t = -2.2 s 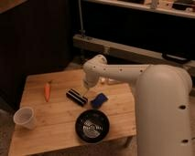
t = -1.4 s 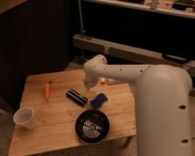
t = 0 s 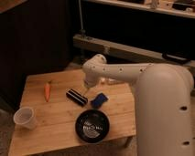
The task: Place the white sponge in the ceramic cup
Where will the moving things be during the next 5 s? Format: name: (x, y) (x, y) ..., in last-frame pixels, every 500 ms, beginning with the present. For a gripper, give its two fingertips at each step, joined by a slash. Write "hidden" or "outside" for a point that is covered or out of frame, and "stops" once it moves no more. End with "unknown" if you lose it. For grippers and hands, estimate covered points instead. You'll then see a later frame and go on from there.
robot's right gripper: (82, 93)/(94, 82) (85, 91)/(102, 84) (89, 98)/(106, 93) (92, 102)/(109, 97) (93, 103)/(109, 99) (92, 100)/(108, 96) (93, 99)/(108, 94) (92, 100)/(107, 93) (92, 99)/(106, 92) (92, 99)/(106, 91) (91, 100)/(105, 93)

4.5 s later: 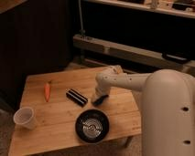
blue and white sponge: (100, 100) (99, 100) (98, 100) (99, 97) (99, 93) (99, 89) (89, 84) (72, 83) (56, 83) (55, 84) (52, 84)
robot's right gripper: (92, 99)/(106, 91) (91, 100)/(105, 93) (94, 98)/(100, 95) (98, 94)/(99, 94) (99, 89)/(100, 88) (99, 83)/(100, 82) (90, 78)/(91, 77) (71, 77)/(72, 76) (56, 78)/(56, 77) (55, 79)/(55, 78) (52, 79)/(53, 78)

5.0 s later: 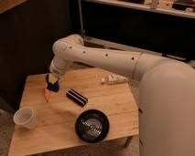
blue and white sponge: (52, 84) (37, 91) (25, 99) (20, 104) (18, 107) (18, 111) (17, 113) (18, 112) (19, 112) (20, 112) (21, 114)
robot's right gripper: (52, 79)/(53, 78) (35, 86)/(35, 85) (21, 93)/(21, 91) (15, 99)/(15, 98) (15, 102)/(15, 101) (13, 107)/(13, 105) (12, 109)/(12, 108) (13, 108)/(13, 107) (14, 108)/(14, 106) (18, 113)/(11, 102) (20, 117)/(9, 97)

